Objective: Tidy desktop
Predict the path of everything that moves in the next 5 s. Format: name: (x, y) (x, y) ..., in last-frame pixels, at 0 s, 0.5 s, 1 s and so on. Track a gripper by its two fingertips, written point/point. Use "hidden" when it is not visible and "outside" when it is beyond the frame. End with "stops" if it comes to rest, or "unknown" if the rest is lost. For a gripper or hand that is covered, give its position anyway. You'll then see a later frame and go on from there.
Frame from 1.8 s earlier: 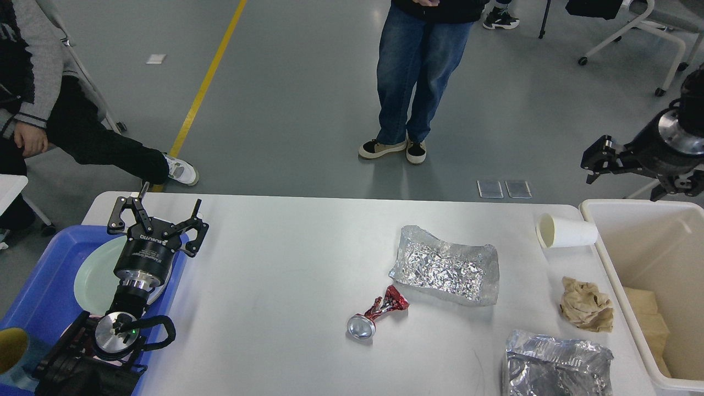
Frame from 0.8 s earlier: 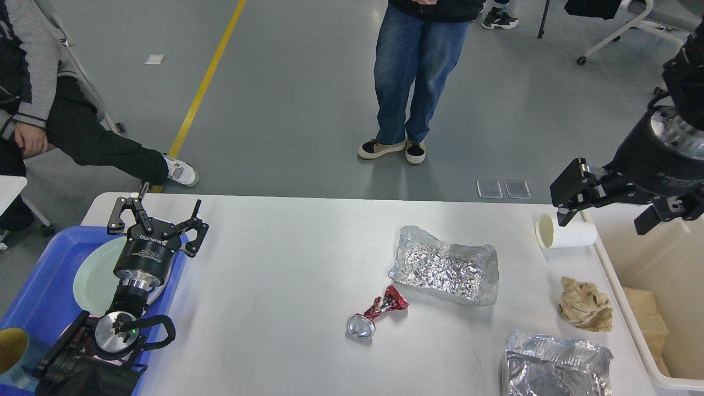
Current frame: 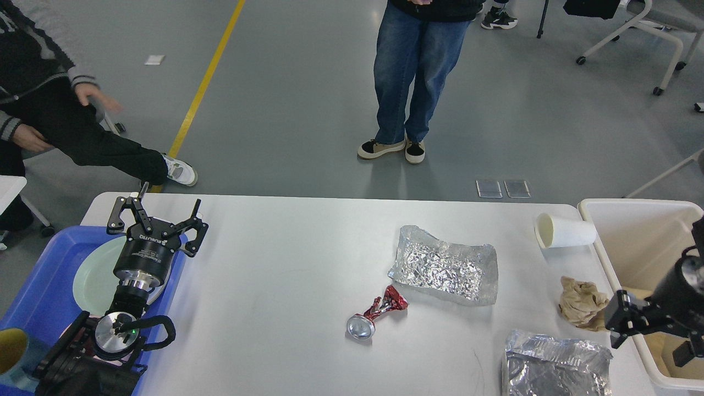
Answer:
large crumpled foil tray: (558, 372) (558, 372) (558, 372) (560, 369) (565, 332) (574, 284) (602, 203) (652, 185) (695, 185) (692, 223) (680, 276)
robot's right gripper: (607, 340)/(664, 354) (594, 386)/outside (592, 388)/(617, 395) outside outside (614, 320)/(614, 320) (652, 238)/(652, 238) outside outside outside outside

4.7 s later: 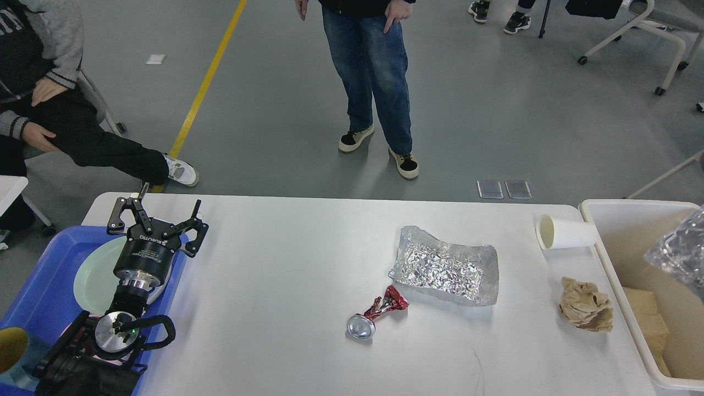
large crumpled foil tray: (688, 253) (673, 295) (653, 326) (634, 299) (627, 288) (627, 288) (627, 288) (627, 288) (627, 288) hidden hidden
robot's right gripper: outside outside outside outside (594, 242)/(649, 259) (520, 245)/(586, 250) (514, 232)/(583, 238) (516, 235)/(573, 248) (501, 279)/(547, 293) (485, 279)/(527, 296) (473, 276)/(510, 295)

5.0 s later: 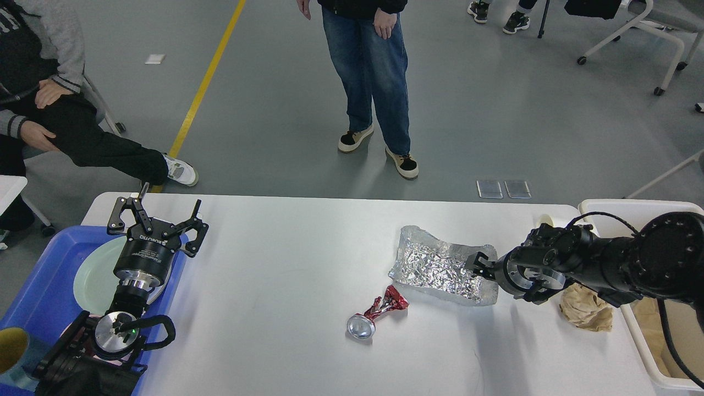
textured foil tray: (444, 267) (446, 267) (453, 267) (462, 254) (475, 231) (476, 213) (554, 162) (657, 162) (688, 235) (686, 290) (674, 301)
robot's right gripper: (473, 276)/(511, 295) (487, 287)/(487, 287) (489, 290)/(489, 290) (501, 282)/(501, 282) (520, 247)/(520, 247) (531, 231)/(531, 231) (590, 191)/(590, 191) outside outside outside outside

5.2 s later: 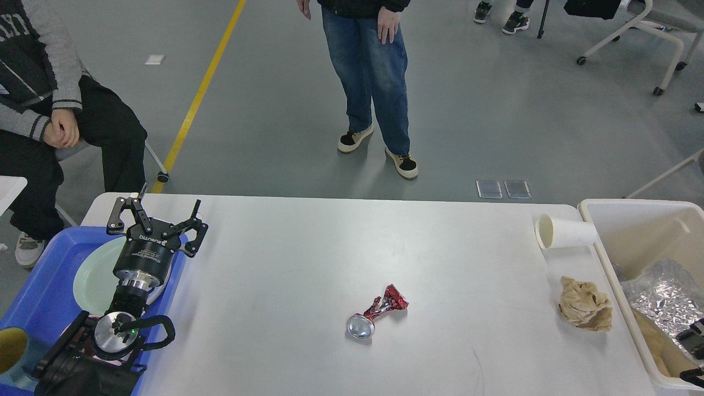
textured foil tray: (669, 301) (662, 342) (662, 336) stops
crumpled brown paper: (586, 305) (586, 305) (586, 305) (586, 305) (586, 305) (586, 305) (586, 305) (586, 305) (592, 305) (590, 301) (587, 285)
robot's right gripper: outside outside outside (632, 209)/(692, 233) (561, 226)/(632, 237) (560, 233)/(632, 244) (590, 249)/(656, 264) (580, 284)/(632, 300) (576, 297)/(624, 317) (561, 295)/(606, 316) (577, 310)/(577, 310)

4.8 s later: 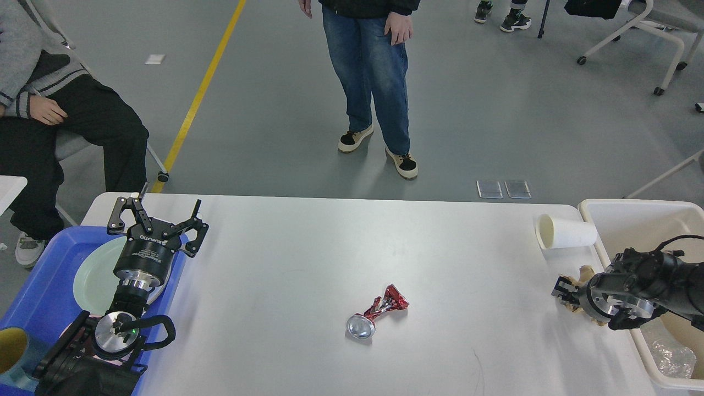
crumpled brown paper: (585, 295) (590, 264) (591, 257) (592, 259) (592, 260) (592, 260) (592, 260) (592, 260) (588, 259) stops
robot's right gripper: (577, 308)/(578, 309) (580, 312)/(580, 312) (568, 291)/(614, 315) (584, 235)/(642, 254) (593, 168)/(663, 185) (632, 176)/(694, 199) (642, 204)/(688, 233) (608, 243)/(642, 276) (593, 240)/(621, 275) (579, 246)/(607, 281) (573, 247)/(597, 280)

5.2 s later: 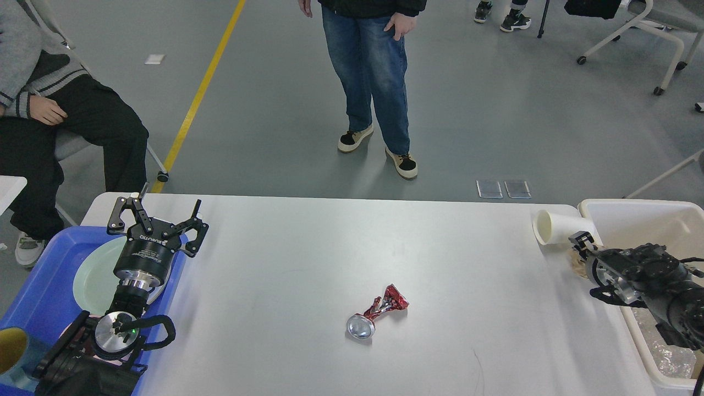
crumpled brown paper: (587, 261) (593, 261) (587, 262) (615, 237) (608, 221) (613, 225) (670, 235) (684, 259) (685, 294) (672, 306) (657, 308)
robot's right gripper: (578, 251)/(596, 277) (588, 267)/(588, 267) (580, 274)/(580, 274) (623, 250)/(623, 250) (621, 232)/(621, 232) (627, 234)/(627, 234) (688, 244)/(688, 244) (693, 274)/(693, 274) (679, 312)/(679, 312) (672, 327)/(680, 333) (663, 311)/outside

